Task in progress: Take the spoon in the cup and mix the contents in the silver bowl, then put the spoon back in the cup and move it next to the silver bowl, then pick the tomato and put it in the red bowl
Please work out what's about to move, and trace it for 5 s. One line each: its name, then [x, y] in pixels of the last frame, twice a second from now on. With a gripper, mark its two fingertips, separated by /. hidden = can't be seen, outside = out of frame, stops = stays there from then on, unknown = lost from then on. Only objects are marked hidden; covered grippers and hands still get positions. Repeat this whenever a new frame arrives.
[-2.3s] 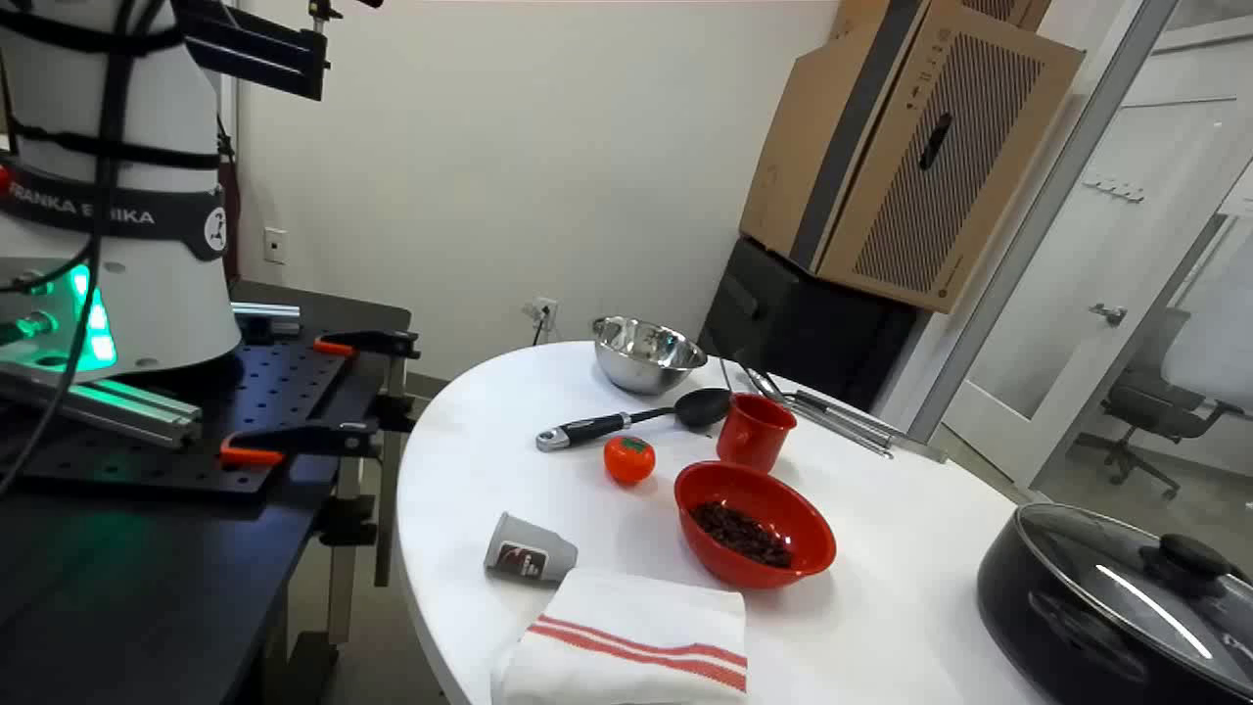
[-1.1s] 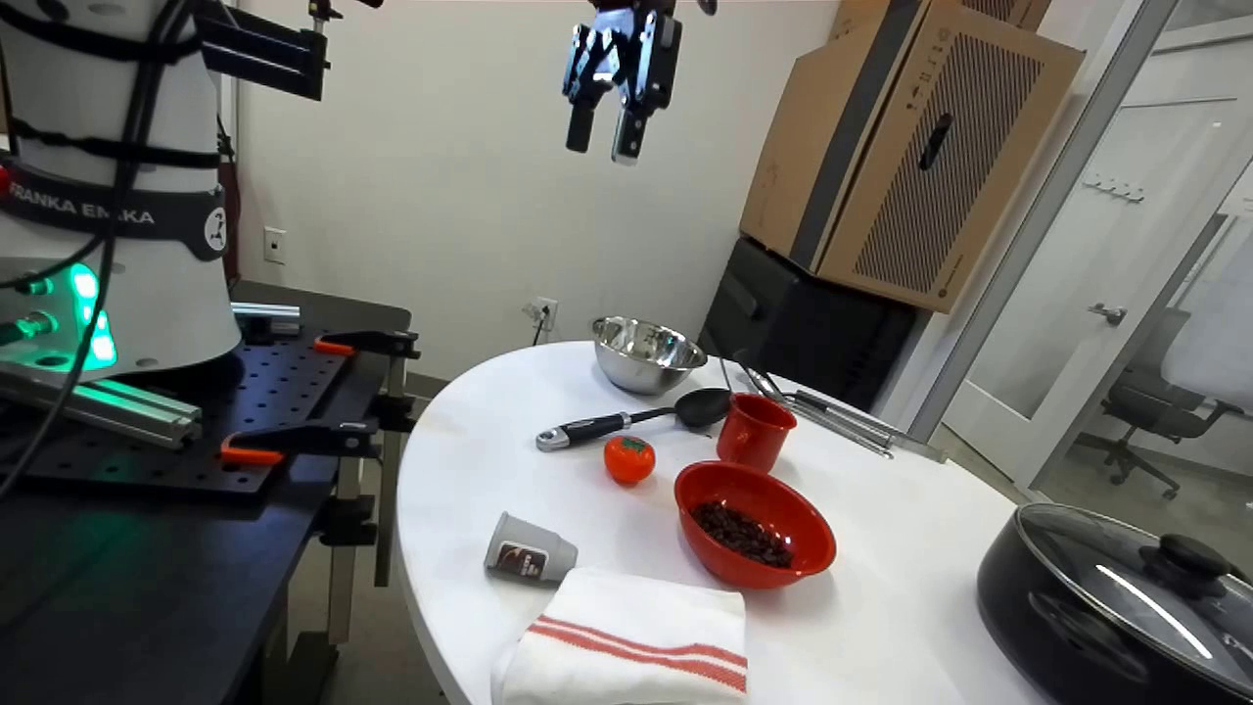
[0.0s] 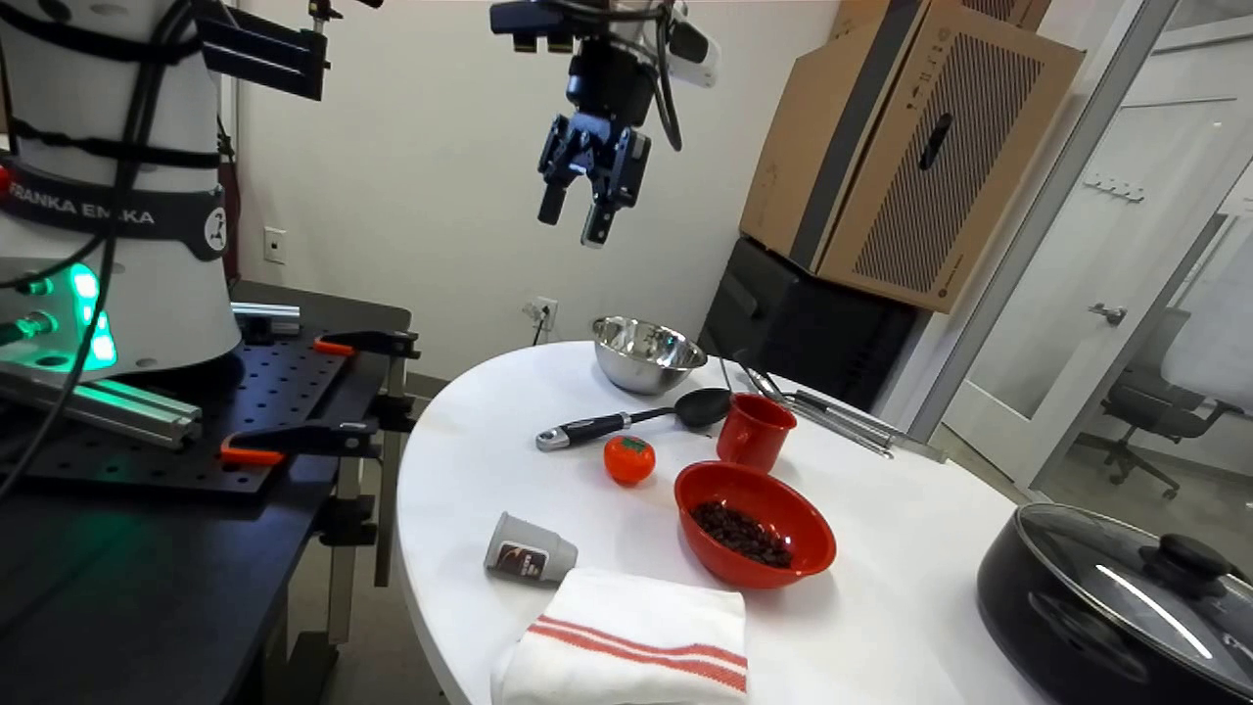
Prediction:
gripper: [593, 248]/[550, 227] [614, 297]/[584, 276] [666, 316]/[656, 295] [709, 336]/[701, 314] [705, 344]/[702, 321] [694, 358]/[696, 336] [718, 364]/[717, 342] [724, 376]/[721, 358] [732, 384]/[726, 367] [731, 386]/[726, 371] [727, 387]/[726, 382]

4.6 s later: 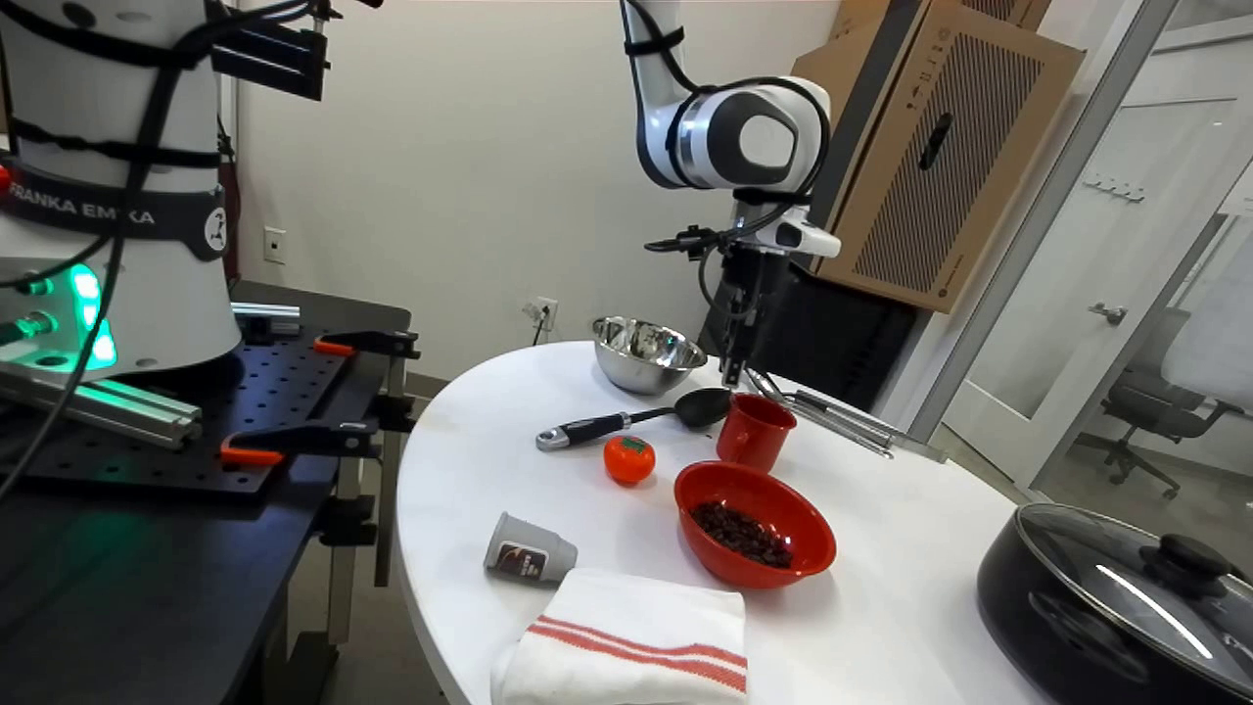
metal spoon: [736, 401] [736, 402] [738, 407] [756, 393] [758, 349] [706, 321] [665, 310] [647, 313] [630, 317] [620, 323] [616, 331]
gripper: [730, 387]/[726, 374] [727, 386]/[726, 382] [726, 385]/[726, 382] [742, 365]/[741, 362] [743, 318]/[742, 315] [685, 286]/[683, 282] [660, 278]/[657, 274] [647, 280]/[645, 276] [626, 286]/[624, 281] [616, 292]/[614, 286] [613, 303]/[611, 298]

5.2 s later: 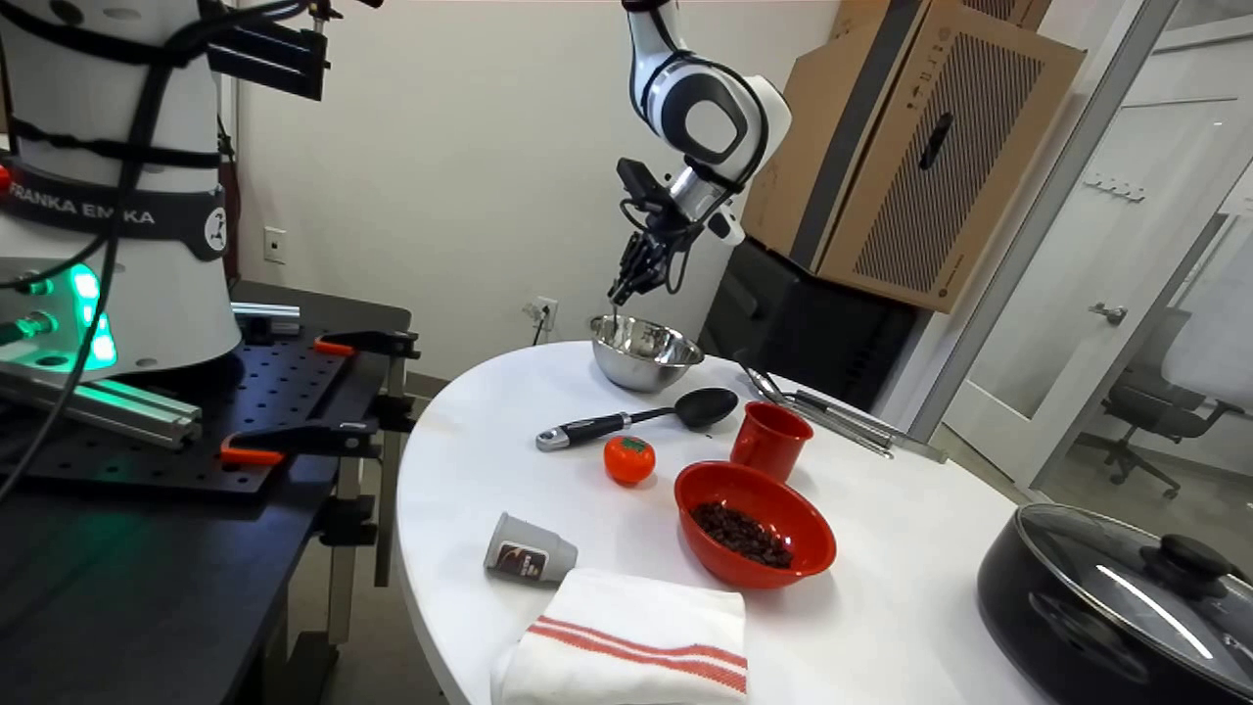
metal spoon: [615, 335] [625, 338] [636, 344] [641, 343] [640, 341] [637, 341] [635, 341] [633, 341] [639, 343] stops
gripper: [615, 306]/[613, 301] [626, 307]/[624, 302] [639, 317]/[636, 312] [646, 315]/[642, 310] [639, 314]/[635, 309] [638, 311]/[635, 306] [632, 305]/[629, 300] [633, 310]/[630, 305] [643, 318]/[639, 313] stops

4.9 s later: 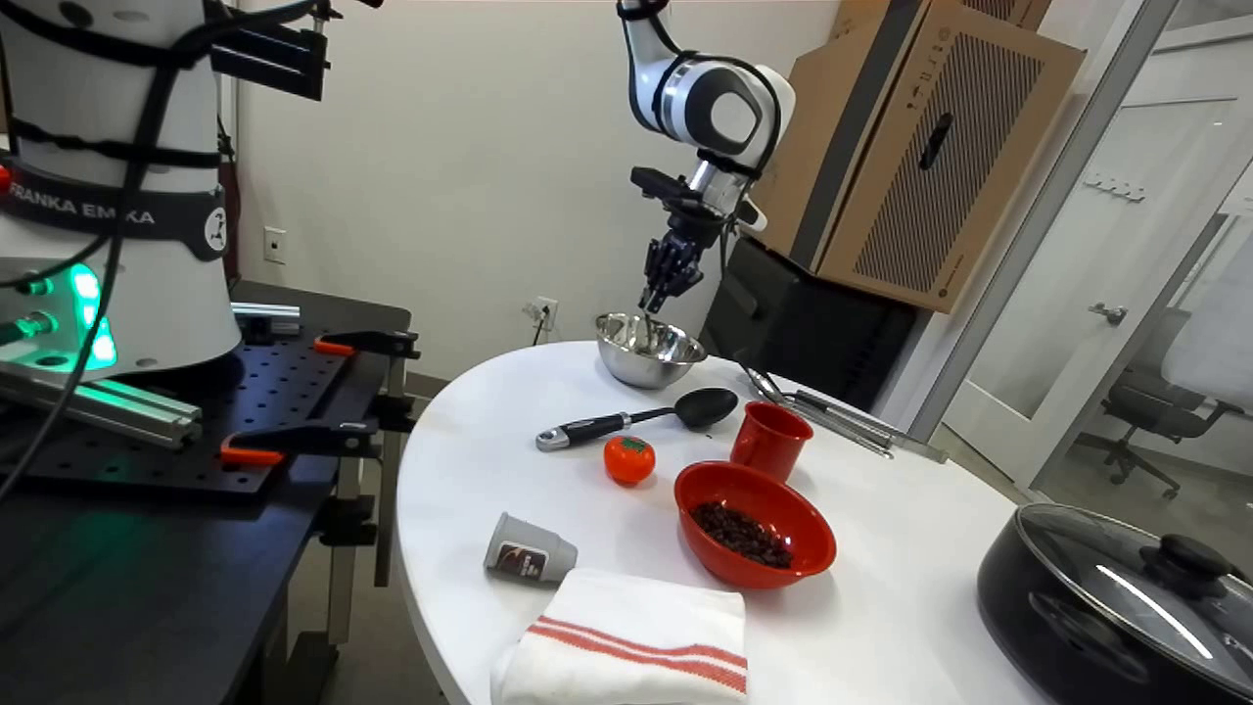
metal spoon: [648, 341] [639, 339] [630, 336] [629, 337] [642, 341] [653, 343] [644, 341] [635, 339] [634, 340] [628, 332] [626, 296]
gripper: [649, 315]/[645, 310] [635, 310]/[630, 305] [626, 307]/[622, 302] [632, 309]/[628, 304] [645, 314]/[641, 309] [656, 316]/[651, 312] [645, 313]/[640, 309] [636, 312]/[632, 308] [633, 314]/[629, 310] [627, 305]/[623, 300] [630, 266]/[626, 261]

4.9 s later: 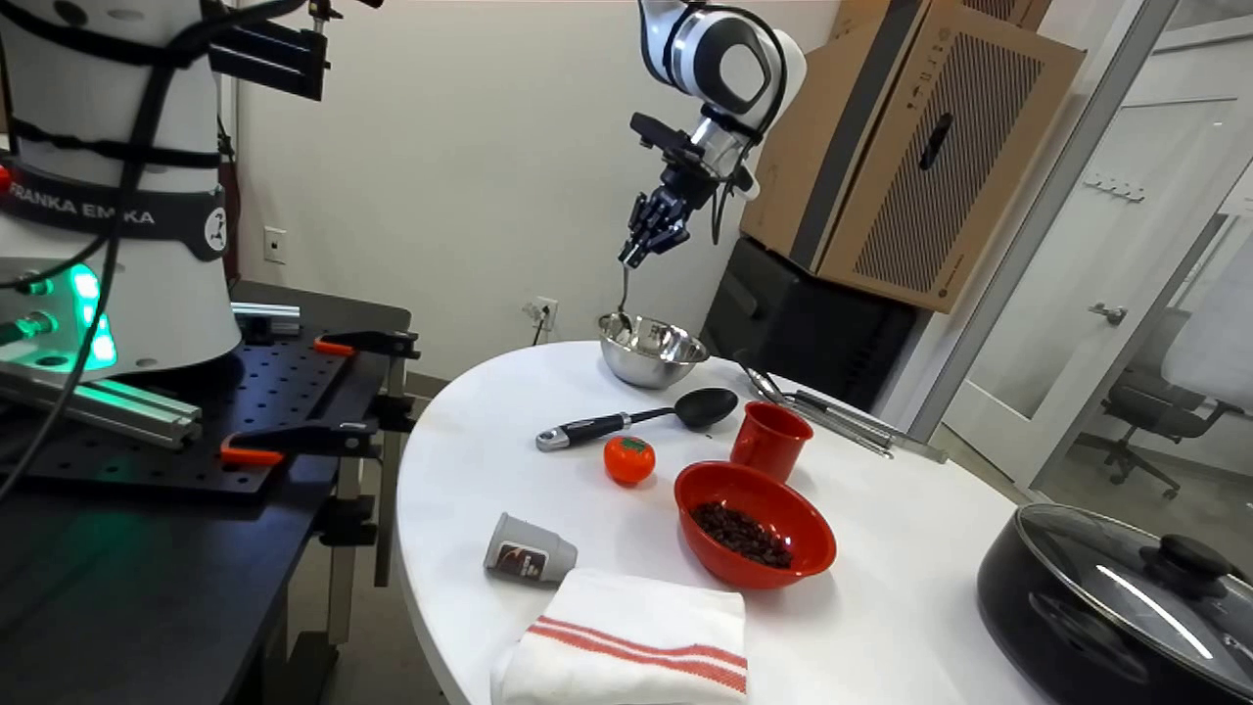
metal spoon: [623, 300] [648, 270] [690, 279] [733, 291] [752, 327] [757, 371] [759, 392] [757, 402] stops
gripper: [628, 270]/[623, 265] [650, 242]/[645, 237] [701, 222]/[696, 218] [729, 248]/[725, 244] [745, 285]/[743, 281] [749, 331]/[748, 326] [755, 353]/[754, 347] [743, 371]/[742, 366] [748, 375]/[747, 361] [757, 346]/[747, 314] [763, 304]/[730, 279]

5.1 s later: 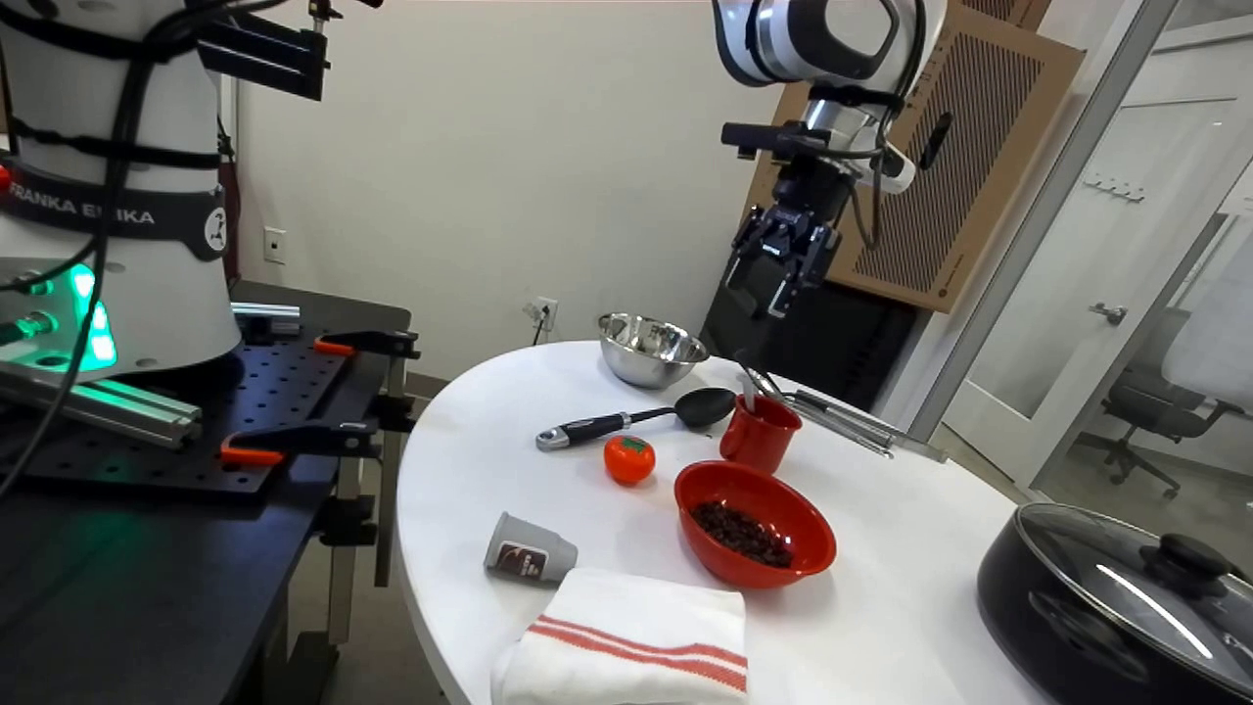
gripper: [773, 316]/[734, 293] [757, 348]/[717, 324] [754, 364]/[714, 338] [752, 403]/[714, 372] [760, 427]/[715, 394] [759, 438]/[710, 404] [764, 437]/[714, 404] [756, 448]/[707, 415] stops

